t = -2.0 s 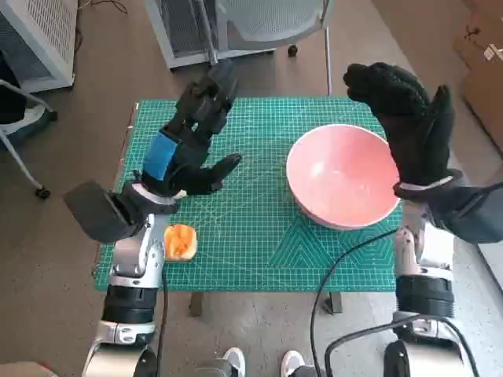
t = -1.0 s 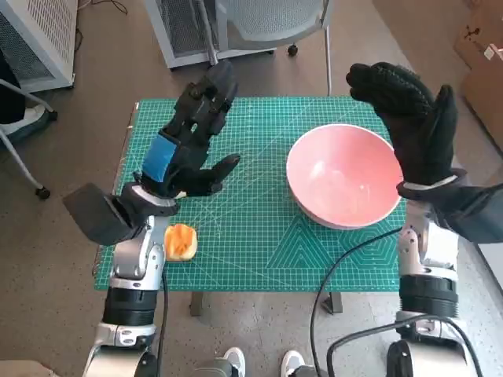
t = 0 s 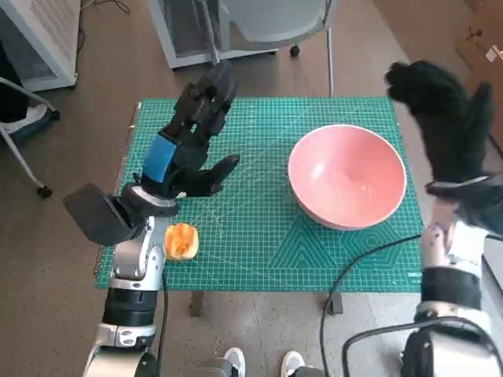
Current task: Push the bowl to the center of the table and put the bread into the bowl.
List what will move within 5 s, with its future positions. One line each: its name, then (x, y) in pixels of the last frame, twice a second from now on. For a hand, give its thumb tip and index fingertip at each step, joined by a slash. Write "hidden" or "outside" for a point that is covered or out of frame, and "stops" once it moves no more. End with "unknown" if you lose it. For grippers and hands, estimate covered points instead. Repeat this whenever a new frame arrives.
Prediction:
pink bowl: (345, 177) (345, 177) (345, 177) (345, 177) (342, 177) (335, 179) (321, 182) (306, 185) (288, 191) (279, 196) (276, 197)
hand on the left: (238, 157)/(228, 63) (237, 156)/(227, 63) (237, 157)/(226, 63) (236, 157)/(225, 63) (235, 158)/(223, 64) (233, 159)/(219, 68) (226, 162)/(212, 70) (218, 164)/(204, 73) (212, 169)/(193, 78) (207, 175)/(182, 85) (203, 178)/(176, 89)
hand on the right: (485, 83)/(392, 67) (501, 91)/(434, 71) (496, 102)/(437, 89) (488, 113)/(439, 107) (472, 121)/(430, 120) (442, 124)/(403, 125) (418, 122)/(382, 124) (396, 118)/(362, 121) (373, 112)/(338, 115) (358, 109)/(323, 113) (354, 104)/(319, 109)

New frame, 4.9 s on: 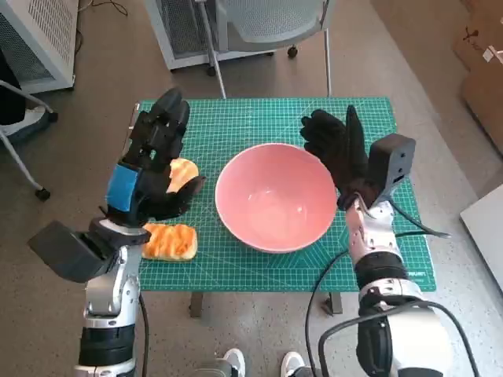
hand on the left: (204, 178)/(176, 90) (203, 176)/(174, 87) (201, 176)/(176, 83) (194, 189)/(180, 90) (172, 222)/(179, 133) (162, 247)/(184, 173) (167, 254)/(187, 188) (169, 257)/(185, 199) (172, 260)/(183, 210) (172, 259)/(182, 215) (169, 258)/(180, 216)
hand on the right: (351, 106)/(317, 112) (375, 91)/(332, 93) (427, 72)/(357, 60) (466, 94)/(358, 69) (470, 94)/(359, 69) (458, 91)/(352, 71) stops

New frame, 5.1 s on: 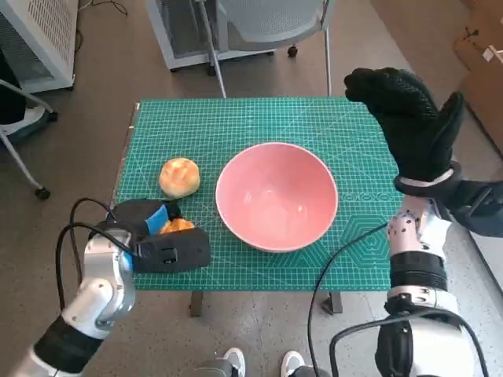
long striped bread: (164, 237) (163, 217) (179, 187) (238, 167) (271, 167) (279, 171) hidden (271, 215) (278, 198) stops
hand on the left: (169, 258)/(179, 216) (166, 237)/(178, 193) (177, 214)/(200, 161) (225, 195)/(259, 141) (260, 194)/(296, 146) (270, 198)/(303, 149) (268, 205)/(303, 140) (253, 199)/(296, 130) (195, 178)/(220, 97) (181, 180)/(196, 103) (182, 185)/(194, 117)
hand on the right: (458, 93)/(351, 73) (457, 96)/(351, 75) (457, 97)/(351, 76) (460, 97)/(352, 77) (470, 102)/(359, 79) (478, 106)/(366, 80) (479, 109)/(366, 81) (468, 106)/(359, 82) (468, 106)/(359, 82) (464, 106)/(357, 84) (462, 105)/(356, 84)

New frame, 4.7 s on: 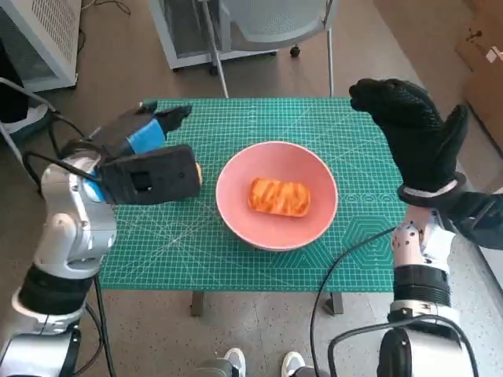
round bread bun: (180, 177) hidden hidden hidden hidden hidden hidden (182, 131) (222, 144) (260, 165) (267, 167)
hand on the left: (179, 182)/(191, 109) (183, 187)/(196, 122) (187, 192)/(201, 135) (191, 197)/(206, 148) (184, 199)/(194, 156) (178, 195)/(186, 158) (179, 182)/(191, 146) (185, 153)/(206, 120) (214, 169)/(248, 129) (245, 188)/(289, 152) (253, 185)/(287, 136)

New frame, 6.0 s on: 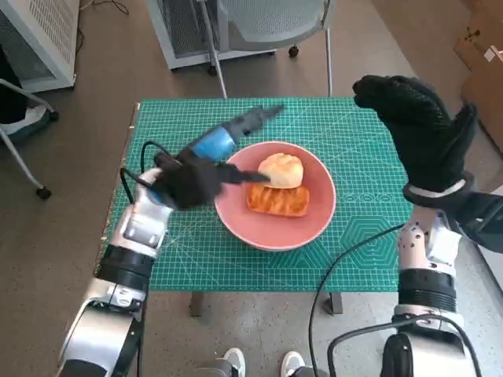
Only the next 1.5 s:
hand on the left: (269, 178)/(283, 106) (248, 121)/(230, 23) (233, 118)/(208, 17) (231, 126)/(203, 24)
hand on the right: (471, 104)/(359, 81) (471, 97)/(359, 71) (465, 86)/(357, 62) (460, 82)/(356, 60)

